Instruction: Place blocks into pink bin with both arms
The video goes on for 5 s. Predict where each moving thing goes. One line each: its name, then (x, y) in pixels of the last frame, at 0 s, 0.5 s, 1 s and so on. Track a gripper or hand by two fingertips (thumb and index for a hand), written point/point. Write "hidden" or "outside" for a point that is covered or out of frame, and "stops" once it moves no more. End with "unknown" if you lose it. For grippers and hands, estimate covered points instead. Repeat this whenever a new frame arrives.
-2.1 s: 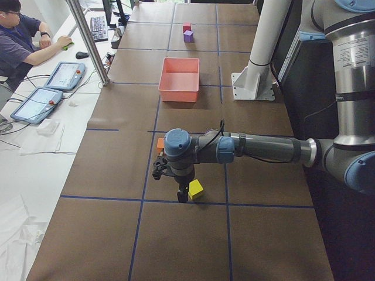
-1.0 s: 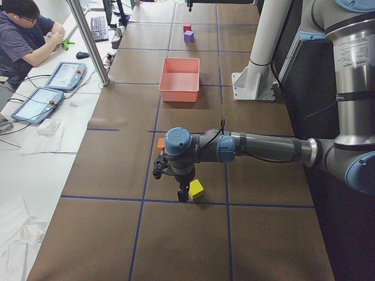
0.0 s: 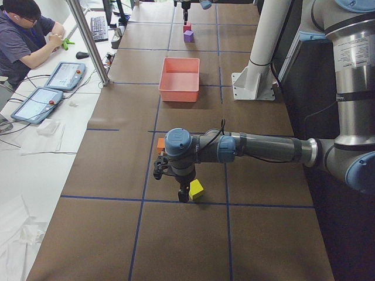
red block: (187, 28) (186, 27) (184, 26) (183, 25) (181, 24) (178, 22) (183, 39) (185, 52) (185, 60) (186, 68) (186, 70)
hand on the left: (52, 36)/(54, 41) (47, 37)/(49, 41) (42, 37)/(44, 41) (37, 37)/(38, 41) (44, 38)/(47, 41) (53, 38)/(57, 41) (54, 38)/(58, 41) (53, 38)/(57, 41) (51, 39)/(55, 42) (50, 40)/(53, 43) (49, 41)/(52, 44)
robot's left gripper: (186, 199)/(190, 179) (186, 199)/(190, 179) (186, 199)/(190, 179) (186, 199)/(190, 179) (186, 199)/(190, 179) (186, 198)/(190, 178) (185, 198)/(189, 178) (185, 197)/(189, 177) (181, 192)/(186, 173) (158, 175)/(166, 157) (159, 161)/(166, 145)
robot's right gripper: (187, 25)/(186, 20) (188, 28)/(187, 23) (188, 31)/(187, 26) (185, 27)/(184, 24) (182, 20)/(181, 16) (178, 23)/(178, 19) (182, 42)/(183, 38) (187, 58)/(189, 53) (187, 62)/(189, 55) (180, 54)/(181, 46) (172, 36)/(171, 30)

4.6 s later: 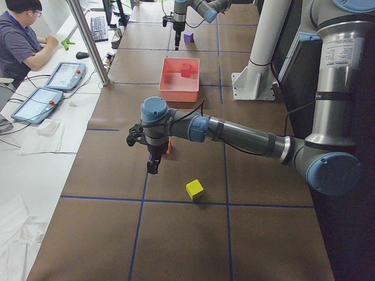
orange block: (164, 146) (164, 146) (164, 146) (163, 144) (160, 138) (157, 131) (159, 113) (166, 85) (173, 76) (181, 86) (181, 86)
robot's left gripper: (156, 172)/(164, 154) (161, 158)/(167, 142) (164, 152)/(167, 138) (166, 150)/(167, 137) (168, 153)/(170, 140) (166, 147)/(167, 138) (158, 121)/(159, 113) (164, 88)/(164, 80) (180, 77)/(180, 69) (186, 78)/(187, 69) (186, 80)/(187, 70)
robot's right gripper: (178, 50)/(179, 43) (171, 32)/(170, 25) (174, 20)/(171, 14) (176, 18)/(172, 12) (176, 18)/(173, 12) (176, 18)/(173, 12) (177, 18)/(174, 12) (183, 17)/(179, 12) (189, 18)/(184, 14) (193, 24)/(187, 19) (192, 26)/(190, 21)

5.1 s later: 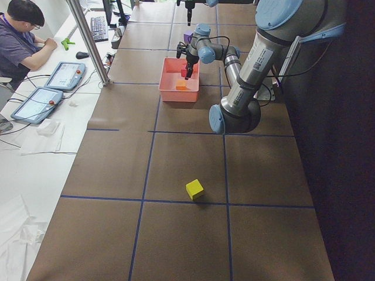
purple block: (189, 36) (189, 36) (189, 36) (189, 36) (188, 36) (186, 35) (184, 35) (182, 41) (181, 51) (179, 71) (178, 76)
robot's left gripper: (186, 80)/(187, 70) (187, 79)/(187, 69) (187, 79)/(187, 69) (187, 79)/(187, 69) (187, 79)/(187, 69) (187, 79)/(187, 69) (186, 80)/(188, 70) (177, 90)/(183, 80) (162, 110)/(171, 100) (157, 128)/(168, 118) (166, 148)/(176, 136)
robot's right gripper: (191, 26)/(191, 21) (188, 29)/(193, 23) (189, 34)/(194, 28) (190, 36)/(195, 30) (190, 38)/(193, 32) (188, 38)/(191, 33) (185, 37)/(187, 33) (179, 42)/(181, 38) (180, 54)/(182, 49) (182, 68)/(185, 61) (179, 62)/(182, 54)

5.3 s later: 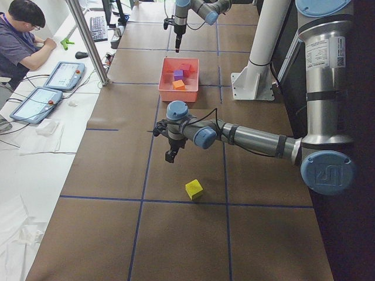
yellow block: (195, 189) (195, 189) (195, 189) (195, 189) (195, 189) (195, 189) (194, 190) (194, 190) (184, 183) (176, 161) (170, 124)
robot's left gripper: (172, 161)/(182, 148) (180, 177)/(192, 165) (187, 185)/(200, 173) (187, 189)/(201, 178) (187, 193)/(201, 182) (186, 197)/(199, 185) (187, 197)/(200, 186) (188, 197)/(200, 186) (184, 189)/(192, 182) (163, 172)/(171, 164) (152, 133)/(158, 126)
robot's right gripper: (179, 54)/(181, 46) (180, 50)/(181, 43) (180, 50)/(181, 42) (180, 49)/(181, 42) (180, 49)/(181, 42) (180, 49)/(182, 41) (180, 49)/(182, 41) (181, 49)/(182, 41) (181, 46)/(182, 39) (179, 39)/(178, 32) (177, 25)/(175, 18)

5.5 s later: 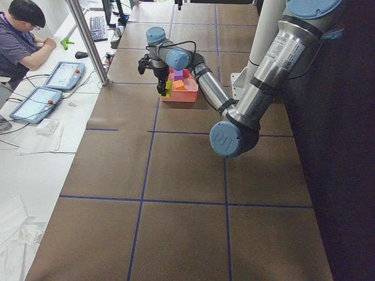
yellow block: (165, 89) (181, 74) (187, 71) (189, 76) (190, 80) stops
robot's left gripper: (164, 97)/(167, 90) (184, 77)/(183, 70) (189, 71)/(187, 62) (186, 80)/(186, 70) (164, 106)/(170, 95) (155, 147)/(163, 132) (169, 186)/(176, 167) (174, 201)/(180, 181) stops
robot's right gripper: (181, 10)/(178, 4) (186, 5)/(183, 0) (187, 5)/outside (188, 5)/outside (194, 3)/outside (196, 3)/outside stops

